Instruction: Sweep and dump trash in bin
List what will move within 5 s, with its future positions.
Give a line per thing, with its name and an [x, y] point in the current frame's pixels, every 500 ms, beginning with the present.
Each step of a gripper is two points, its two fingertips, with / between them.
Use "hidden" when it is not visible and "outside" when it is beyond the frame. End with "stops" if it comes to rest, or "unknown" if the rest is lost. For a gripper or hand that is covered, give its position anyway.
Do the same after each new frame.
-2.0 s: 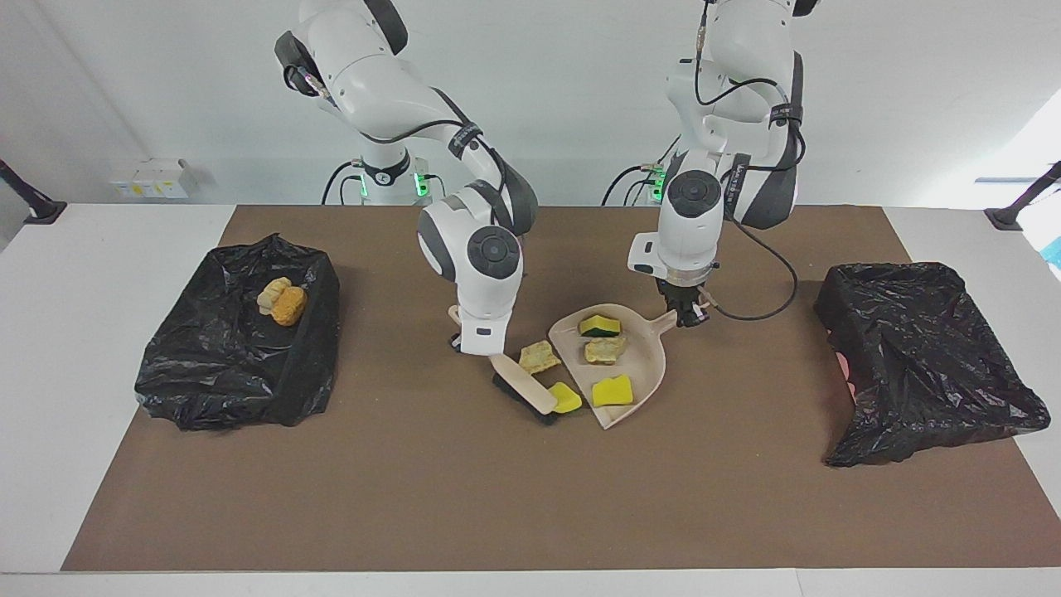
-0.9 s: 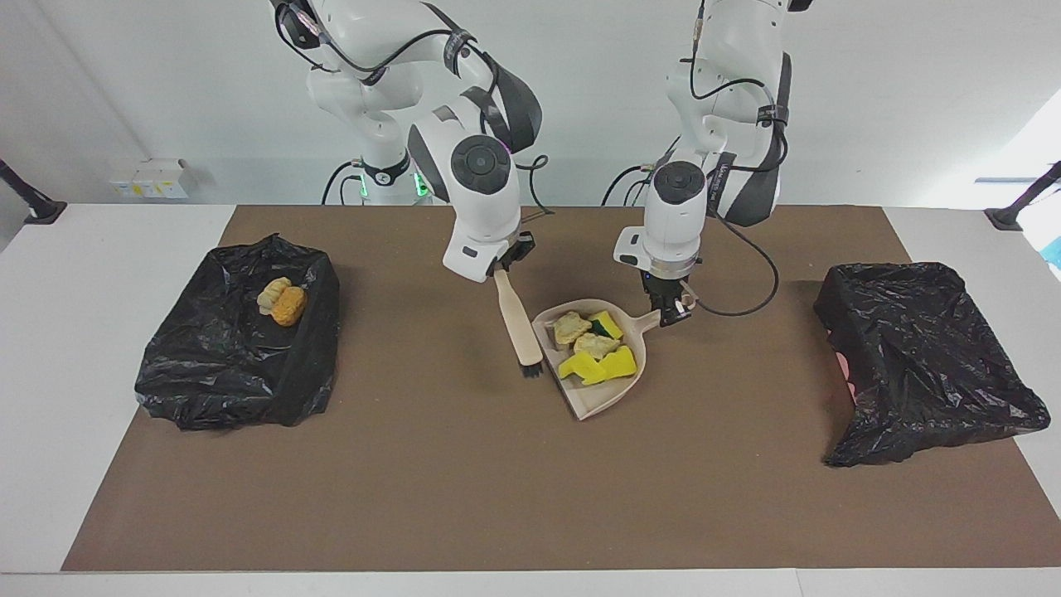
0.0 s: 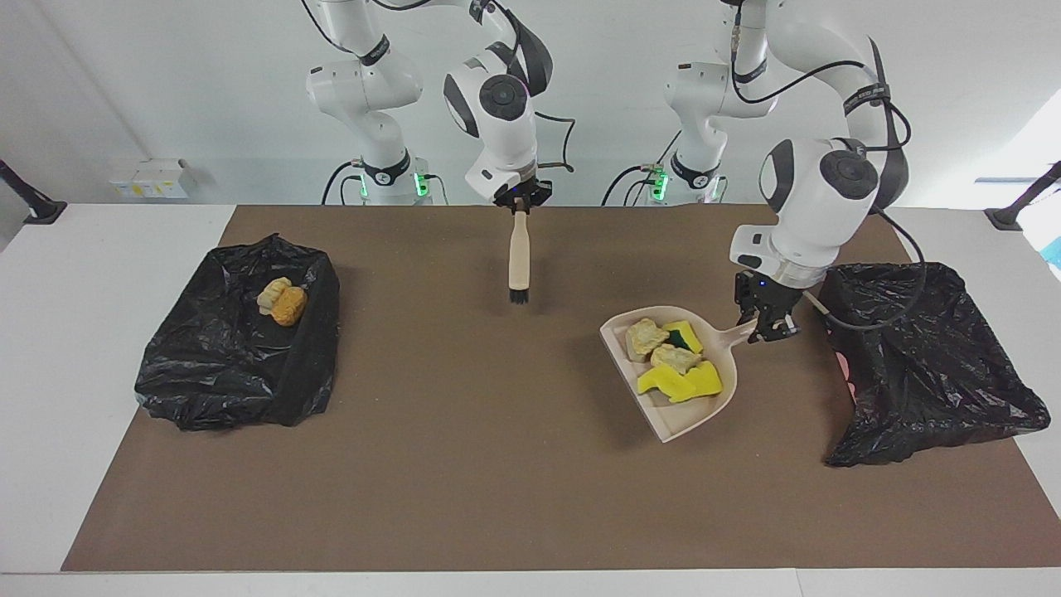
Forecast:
beige dustpan: [675, 366] [759, 357] [835, 341] [905, 317] [947, 310] [981, 310] [1002, 306] [1023, 300] [976, 301] [928, 302] [809, 325]
notched yellow sponge piece: [661, 381] [748, 370] [823, 353] [889, 329] [925, 325] [943, 337] [916, 354] [892, 352] stops
yellow sponge piece: [700, 381] [787, 373] [862, 359] [932, 335] [975, 326] [996, 327] [993, 337] [1005, 340] [981, 345] [958, 350] [958, 350]
yellow and green sponge piece: [681, 337] [763, 325] [838, 312] [909, 292] [954, 282] [978, 282] [951, 288] [923, 290] hidden hidden [928, 294]
pale crumpled scrap: [647, 338] [726, 325] [799, 312] [868, 290] [908, 282] [929, 285] [912, 292] [899, 295] hidden hidden hidden
pale crumpled scrap: [673, 357] [758, 347] [832, 333] [902, 311] [944, 303] [964, 306] [925, 311] [880, 307] hidden hidden hidden
robot's left gripper: [744, 327]/[754, 340] [829, 319]/[842, 333] [902, 313]/[915, 326] [984, 284]/[998, 297] [1044, 268]/[1057, 282] outside outside outside outside [1014, 227]/[1029, 241] [857, 255]/[873, 266]
robot's right gripper: [515, 212]/[527, 212] [527, 220]/[538, 220] [531, 226]/[541, 225] [523, 233]/[556, 230] [487, 267]/[532, 266] [458, 270]/[507, 272] [371, 250]/[426, 255] [265, 196]/[324, 203] [224, 179]/[283, 184] stops

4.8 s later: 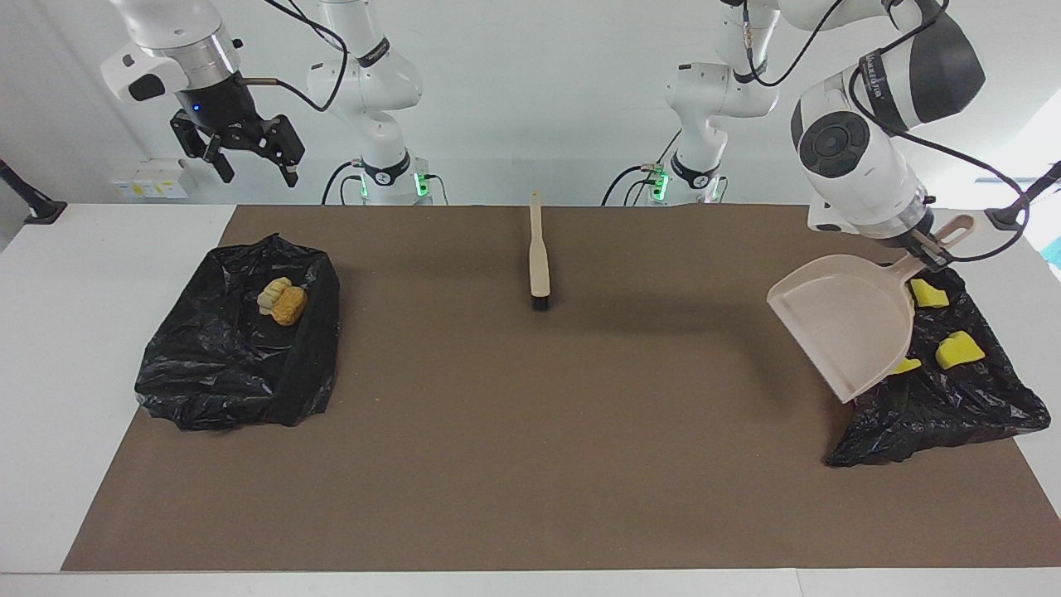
beige dustpan: [850, 318] [753, 335] [672, 332] [582, 360] [554, 382] [546, 392] stops
robot's left gripper: [926, 247]/[941, 260] [794, 256]/[812, 263] [696, 254]/[713, 258] [585, 286]/[601, 288] [552, 310]/[567, 311] [538, 323]/[554, 323] [540, 330]/[584, 330] [613, 354]/[661, 346] [715, 360]/[764, 353] [792, 332]/[845, 333] [836, 314]/[891, 317]

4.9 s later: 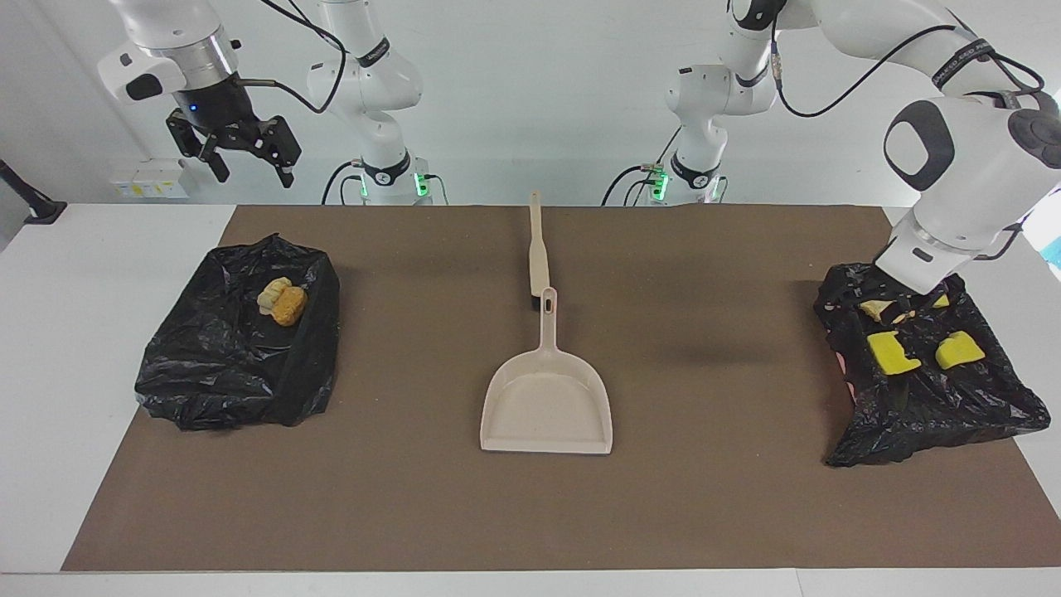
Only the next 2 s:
robot's left gripper: [830, 315]/[885, 319] [828, 305]/[885, 310] [833, 248]/[890, 252] [834, 225]/[891, 229] [833, 224]/[890, 227]

